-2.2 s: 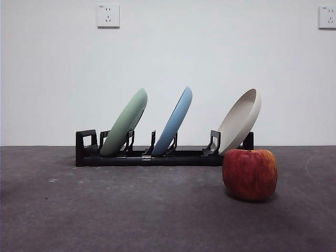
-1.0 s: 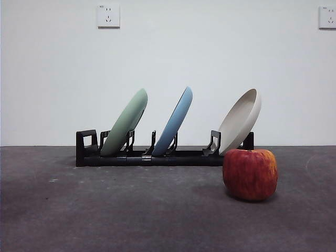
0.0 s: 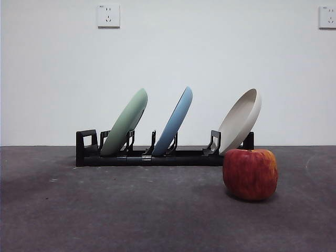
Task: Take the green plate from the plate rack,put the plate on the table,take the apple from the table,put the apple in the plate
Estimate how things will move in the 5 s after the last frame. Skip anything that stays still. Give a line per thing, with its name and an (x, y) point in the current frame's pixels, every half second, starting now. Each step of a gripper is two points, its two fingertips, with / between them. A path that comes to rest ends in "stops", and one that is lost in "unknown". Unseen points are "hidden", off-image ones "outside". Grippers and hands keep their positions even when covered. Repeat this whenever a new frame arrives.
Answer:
green plate: (124, 122) (124, 122) (124, 122) (124, 122) (124, 122) (124, 120) (120, 89) (110, 45) (103, 42) (117, 112) (133, 178)
left gripper: outside (70, 15)/(97, 0) (109, 60)/(138, 48) (121, 94)/(149, 90) (129, 112)/(147, 112) (131, 111)/(140, 113) (124, 75)/(132, 77) (119, 41)/(128, 44) outside (121, 100)/(125, 112) (134, 177)/(134, 196)

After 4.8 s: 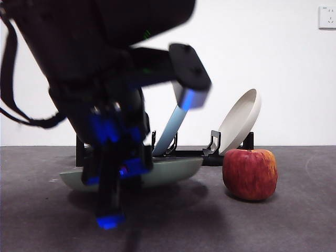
green plate: (131, 173) (135, 188) (144, 186) stops
red apple: (250, 175) (250, 175) (250, 175) (250, 175) (250, 175) (250, 175) (251, 175) (250, 171) (212, 118) (168, 166) (157, 170)
left gripper: (131, 168)/(131, 186) (138, 189)/(138, 210) (163, 72)/(167, 96) outside outside outside outside outside outside outside outside
right gripper: outside outside outside (245, 95)/(288, 117) (233, 147)/(278, 154) (228, 173)/(276, 174) (230, 174)/(273, 171) (229, 169)/(271, 166) (192, 112)/(233, 118) (146, 167)/(188, 162) (134, 171)/(179, 165)

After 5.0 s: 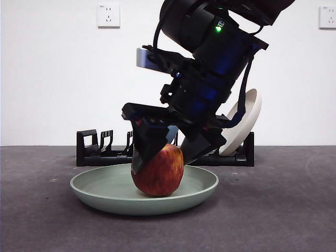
right gripper: (134, 173)/(178, 166) (151, 125)/(204, 127) (304, 0)/(326, 18) outside outside outside outside outside outside outside outside

